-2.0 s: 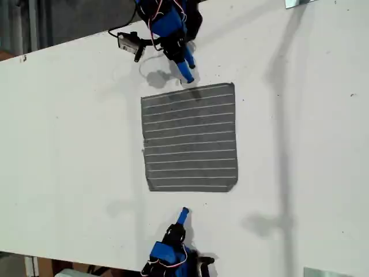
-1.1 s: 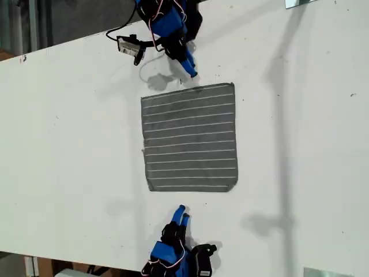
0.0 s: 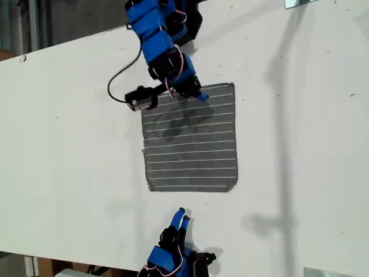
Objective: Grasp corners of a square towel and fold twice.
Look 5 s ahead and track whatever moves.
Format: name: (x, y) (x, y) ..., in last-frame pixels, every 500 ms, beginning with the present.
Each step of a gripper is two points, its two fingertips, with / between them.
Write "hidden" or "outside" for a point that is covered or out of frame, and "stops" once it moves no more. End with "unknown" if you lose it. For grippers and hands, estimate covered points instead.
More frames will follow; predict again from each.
right gripper: (206, 98)/(198, 92) (223, 90)/(215, 85) (239, 89)/(229, 83) (235, 96)/(227, 85) (230, 90)/(227, 85) (223, 91)/(220, 87) stops
left gripper: (183, 209)/(187, 217) (196, 203)/(197, 216) (204, 203)/(204, 216) (206, 201)/(206, 215) (209, 201)/(208, 214) (212, 174)/(210, 187) (227, 176)/(224, 190) (238, 176)/(234, 189) (236, 174)/(233, 188) (236, 171)/(233, 185) (235, 170)/(233, 184)

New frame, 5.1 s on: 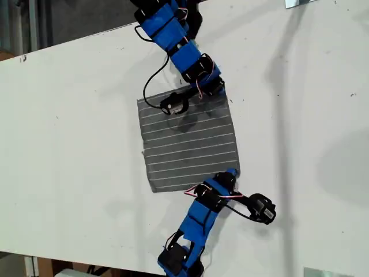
gray striped towel: (188, 137) (188, 137) (191, 138) (184, 140) (174, 143) (166, 144) (163, 144) stops
right gripper: (224, 93)/(221, 89) (225, 92)/(222, 88) (229, 93)/(226, 89) (211, 96)/(209, 92) (186, 99)/(186, 95) (162, 101)/(161, 97) (152, 103)/(153, 99) (154, 104)/(155, 100) (165, 103)/(165, 99) (165, 106)/(163, 95) (164, 109)/(160, 91)
left gripper: (235, 170)/(233, 184) (236, 172)/(234, 183) (236, 176)/(235, 181) (216, 178)/(215, 182) (188, 178)/(189, 182) (161, 181)/(161, 185) (152, 185)/(152, 189) (150, 186)/(151, 190) (166, 186)/(166, 190) (158, 185)/(159, 197) (149, 184)/(150, 203)

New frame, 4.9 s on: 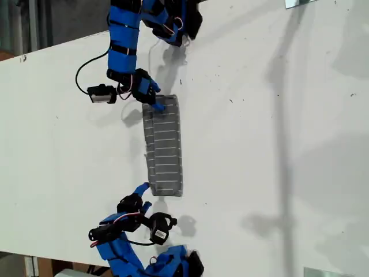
gray striped towel: (163, 145) (163, 145) (163, 143) (156, 122) (152, 111) (153, 113) (153, 116) stops
right gripper: (163, 109)/(159, 91) (167, 112)/(163, 91) (161, 109)/(161, 104) (153, 87)/(154, 82) (147, 83)/(149, 79) (145, 106)/(146, 102) (135, 123)/(134, 119) (131, 115)/(129, 105) (185, 89)/(186, 68) (183, 86)/(186, 71) (187, 80)/(187, 70)
left gripper: (148, 184)/(150, 204) (152, 183)/(154, 202) (158, 184)/(159, 204) (162, 182)/(162, 202) (166, 180)/(166, 201) (171, 179)/(171, 200) (175, 179)/(174, 199) (174, 183)/(175, 203) (167, 200)/(174, 218) (170, 203)/(181, 215) (176, 203)/(183, 215)

